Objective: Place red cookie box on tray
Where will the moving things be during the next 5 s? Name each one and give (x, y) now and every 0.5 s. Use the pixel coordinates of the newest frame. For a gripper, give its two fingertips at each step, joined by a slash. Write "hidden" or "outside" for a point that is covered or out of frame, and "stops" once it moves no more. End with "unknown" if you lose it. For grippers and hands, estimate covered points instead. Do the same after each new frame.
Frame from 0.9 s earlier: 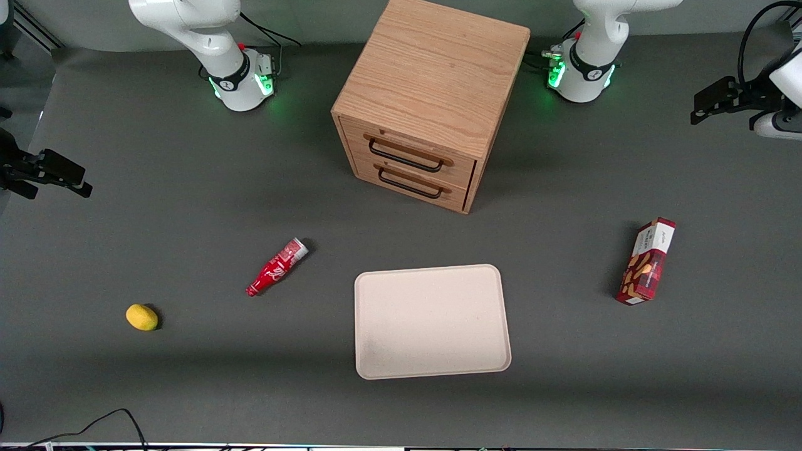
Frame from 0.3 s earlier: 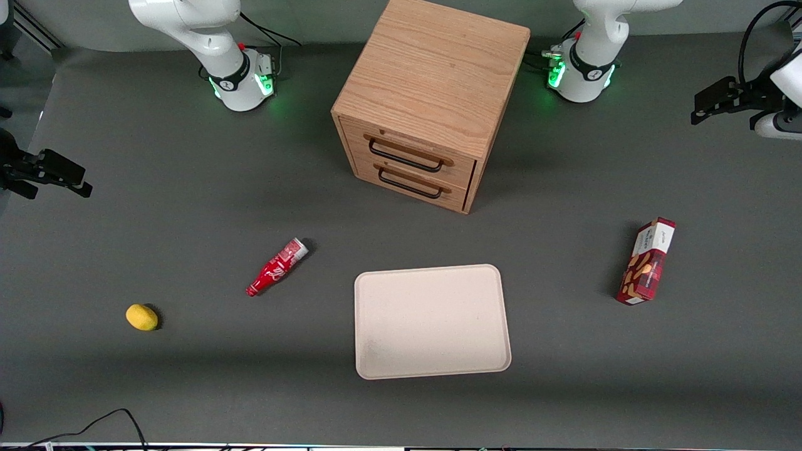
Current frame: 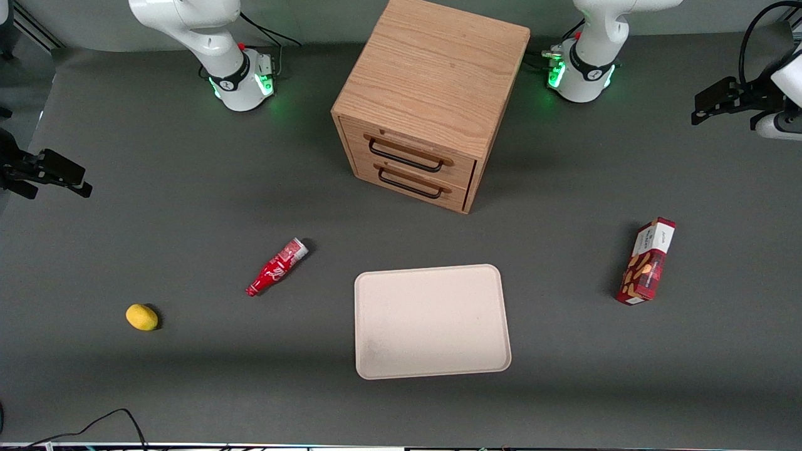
red cookie box: (645, 261) (645, 261) (645, 261) (645, 261) (645, 261) (646, 260) (652, 258) (666, 232) (641, 215) (550, 250) (507, 295)
gripper: (694, 121)/(748, 126) (723, 132)/(782, 137) (726, 191)/(774, 209) (662, 236)/(700, 252) (626, 255)/(659, 269) (631, 261)/(650, 269) (638, 262)/(647, 267) (675, 238)/(686, 242) (627, 212)/(640, 213) (530, 259)/(542, 258) (497, 303)/(507, 302)

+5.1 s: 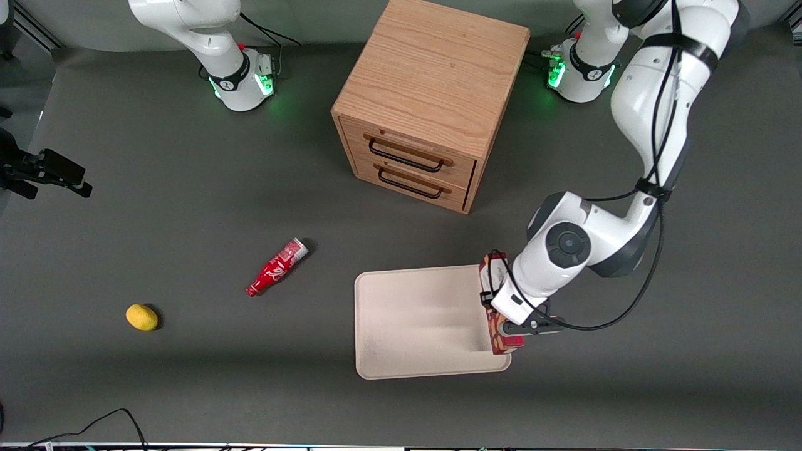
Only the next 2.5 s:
gripper: (493, 309)/(503, 308) (488, 315)/(497, 315) (480, 320)/(514, 315) (498, 307)/(536, 298) (594, 237)/(643, 229) (709, 139)/(766, 140)

